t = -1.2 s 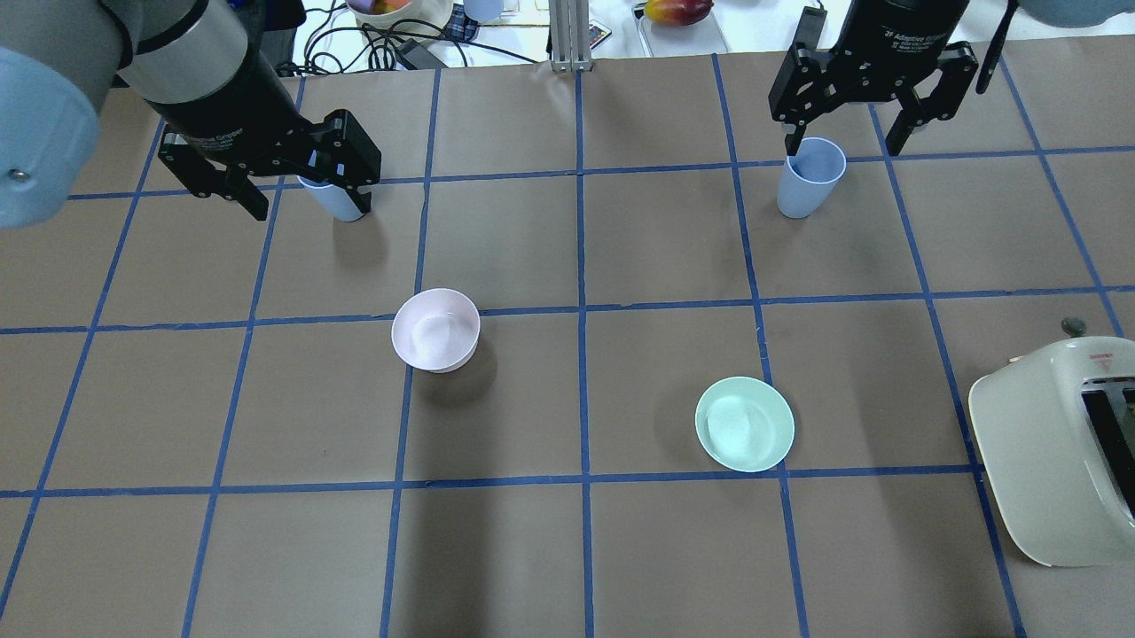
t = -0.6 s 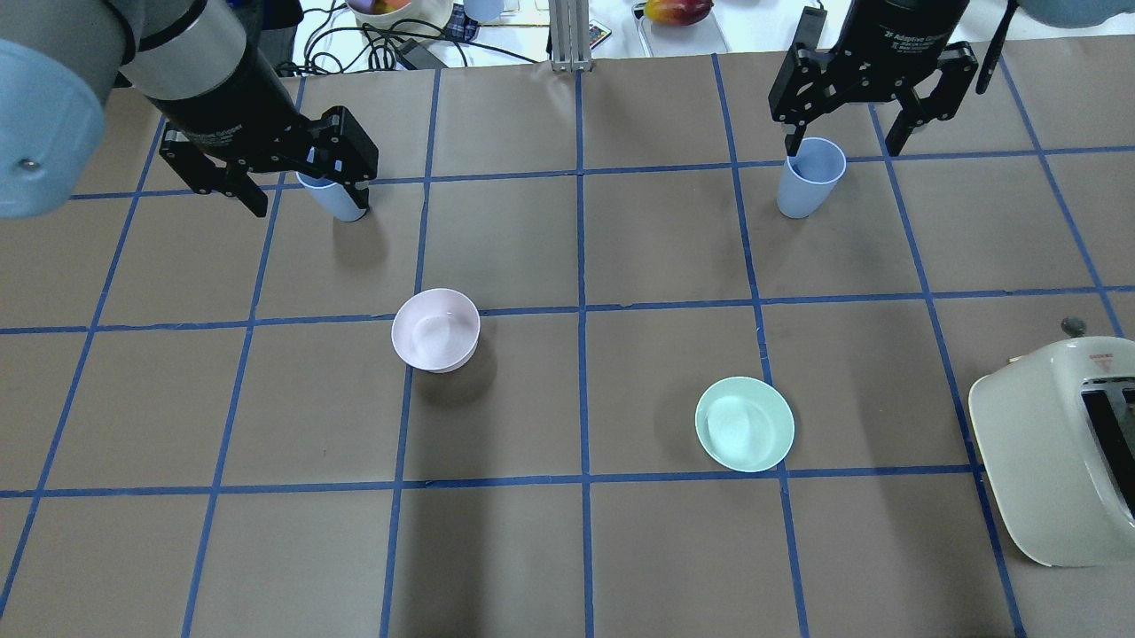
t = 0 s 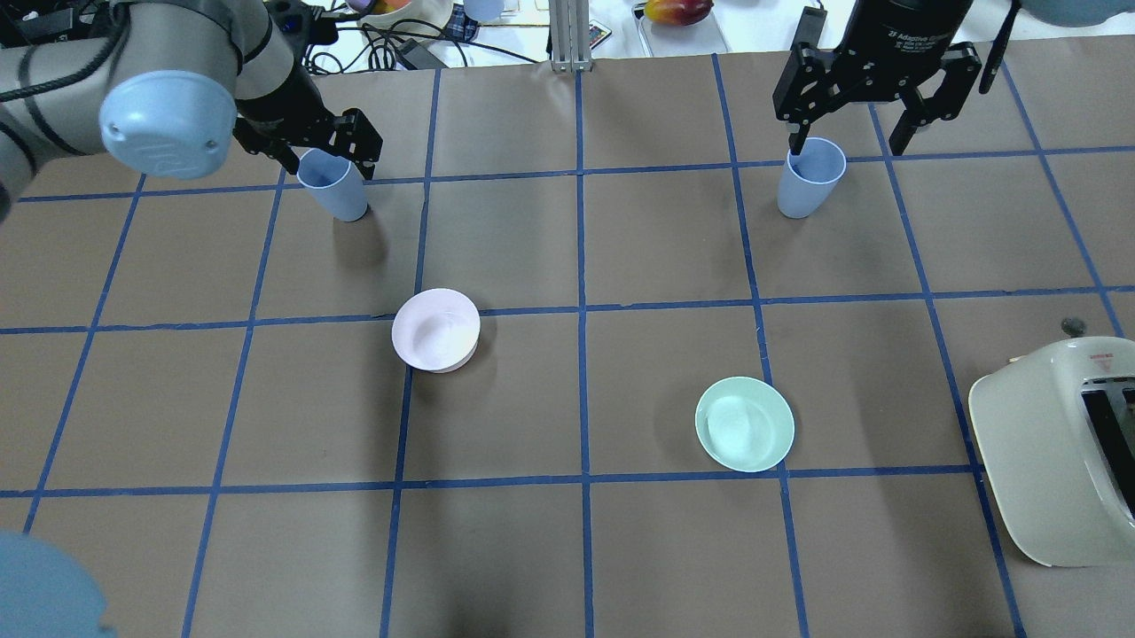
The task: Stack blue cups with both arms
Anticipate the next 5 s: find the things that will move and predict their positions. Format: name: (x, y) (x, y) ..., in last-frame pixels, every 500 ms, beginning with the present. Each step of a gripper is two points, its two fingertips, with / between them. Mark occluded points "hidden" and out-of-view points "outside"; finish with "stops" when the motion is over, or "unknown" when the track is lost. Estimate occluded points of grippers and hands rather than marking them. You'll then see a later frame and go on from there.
blue cup: (335, 184) (335, 184) (335, 184) (379, 182) (487, 191) (570, 234) (586, 242) stops
blue cup: (811, 177) (811, 177) (811, 177) (811, 177) (811, 177) (811, 174) (808, 156) (752, 142) (664, 135) (631, 159) (606, 188)
robot's left gripper: (299, 170)/(368, 173) (317, 171)/(376, 180) (341, 178)/(376, 186) (375, 170)/(377, 171) (518, 183)/(521, 184) (597, 230)/(601, 230) (552, 205)/(594, 206) (405, 185)/(482, 178) (303, 230)/(395, 219) (272, 229)/(367, 222) (266, 218)/(361, 211)
robot's right gripper: (796, 150)/(887, 152) (834, 129)/(914, 130) (830, 135)/(898, 134) (815, 153)/(878, 152) (808, 165)/(866, 166) (825, 173)/(841, 173) (834, 155)/(837, 155) (795, 132)/(799, 132) (696, 136)/(699, 136) (620, 177)/(623, 178) (618, 211)/(622, 212)

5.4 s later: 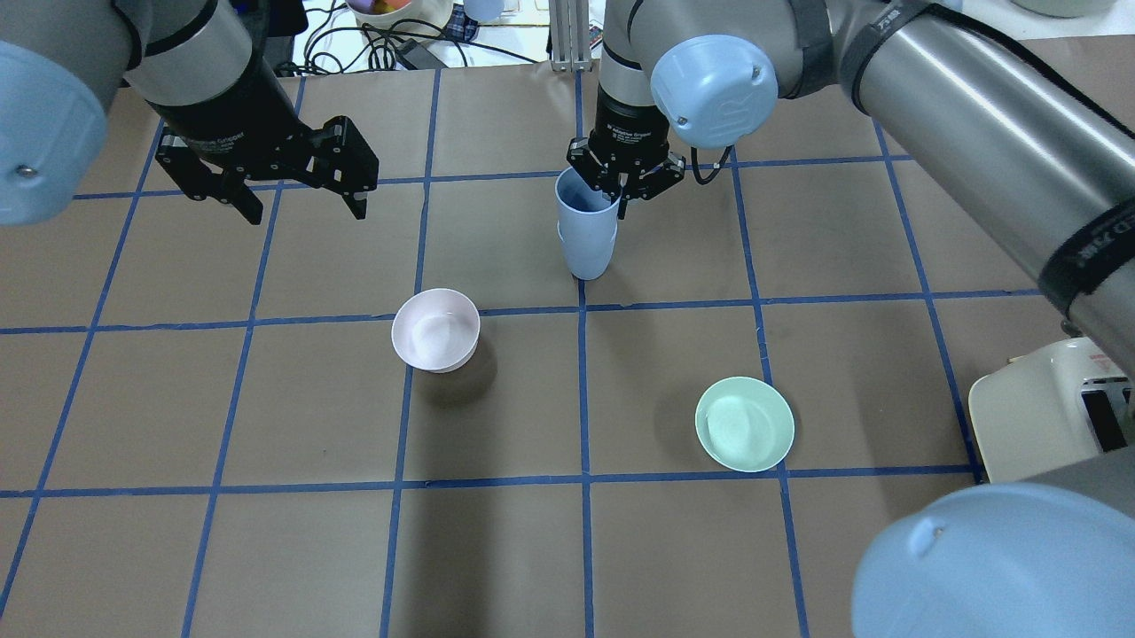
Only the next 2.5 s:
robot's right gripper: (616, 213)/(620, 213) (612, 208)/(617, 209) (588, 186)/(644, 198) (648, 148)/(722, 161) (758, 147)/(844, 153) (796, 160)/(890, 164)

